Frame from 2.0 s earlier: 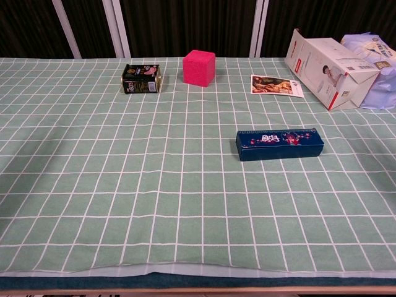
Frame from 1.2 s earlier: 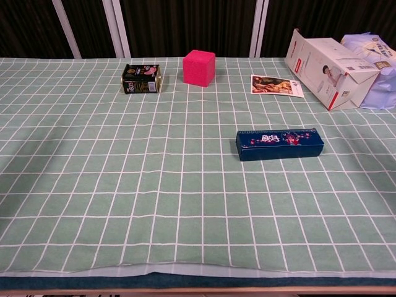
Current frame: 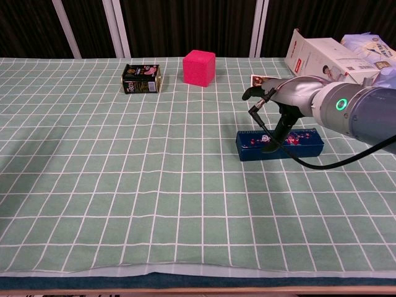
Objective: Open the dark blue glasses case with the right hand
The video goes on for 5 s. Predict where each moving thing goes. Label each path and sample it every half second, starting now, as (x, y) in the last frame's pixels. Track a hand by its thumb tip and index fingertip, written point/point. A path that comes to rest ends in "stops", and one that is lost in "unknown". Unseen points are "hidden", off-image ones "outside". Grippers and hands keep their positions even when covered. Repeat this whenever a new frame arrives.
dark blue glasses case: (280, 144) (280, 144) (280, 143) (280, 143) (280, 143) (279, 143) (279, 142) (279, 142) (279, 139) (277, 134) (275, 134)
right robot hand: (263, 151)/(243, 99) (261, 153)/(244, 114) (267, 154)/(246, 124) (268, 155)/(248, 128) (268, 156)/(249, 129) (269, 156)/(249, 129) (270, 155)/(250, 129) (270, 154)/(250, 129) (272, 146)/(252, 123) (269, 128)/(251, 107) (267, 116)/(246, 86)

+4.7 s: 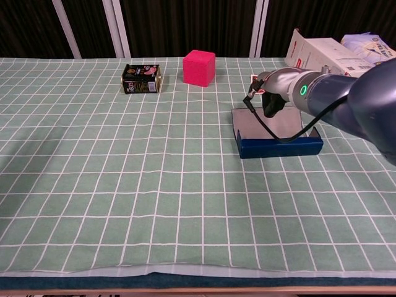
dark blue glasses case: (275, 132) (275, 135) (275, 136) (274, 137) (268, 141) (260, 154) (272, 163) (296, 167) (314, 166) (321, 162) (323, 160)
thin-framed eyeglasses: hidden hidden hidden hidden hidden (279, 160) (288, 158) (303, 154) (311, 149) (312, 146) (312, 145)
right robot hand: (268, 116)/(250, 95) (266, 116)/(242, 78) (282, 143)/(259, 111) (282, 163)/(261, 136) (271, 174)/(251, 150) (286, 194)/(264, 170) (317, 193)/(297, 174) (349, 180)/(332, 168) (362, 165)/(347, 157) (353, 151)/(342, 143) (349, 147)/(335, 140)

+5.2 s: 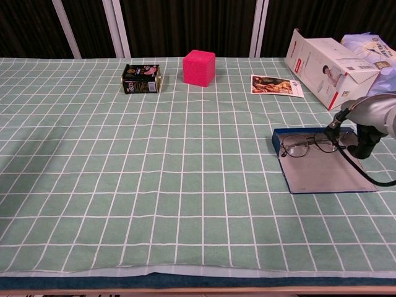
dark blue glasses case: (323, 160) (323, 160) (323, 160) (323, 160) (323, 160) (323, 160) (323, 160) (323, 161) (321, 158) (315, 153) (305, 150)
thin-framed eyeglasses: (312, 145) (312, 145) (312, 145) (312, 145) (312, 145) (312, 145) (312, 145) (313, 145) (311, 141) (304, 136) (294, 132)
right robot hand: (348, 148)/(334, 141) (338, 135)/(325, 108) (327, 130)/(318, 113) (321, 130)/(315, 119) (320, 133)/(316, 124) (321, 134)/(318, 127) (321, 135)/(319, 128) (322, 135)/(320, 128) (321, 131)/(319, 125) (314, 125)/(312, 119) (304, 120)/(301, 114)

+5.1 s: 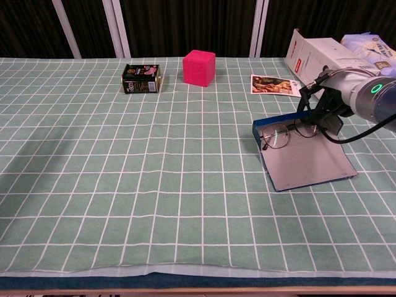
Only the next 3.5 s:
dark blue glasses case: (303, 149) (298, 144) (294, 142) (288, 138) (286, 132) (289, 133) (285, 126) (275, 123)
thin-framed eyeglasses: (291, 132) (288, 126) (285, 124) (282, 121) (285, 136) (298, 176) stops
right robot hand: (301, 119)/(299, 113) (298, 114)/(296, 106) (295, 112)/(293, 105) (292, 109)/(291, 101) (294, 105)/(292, 97) (295, 106)/(293, 98) (290, 99)/(291, 86) (278, 94)/(288, 62)

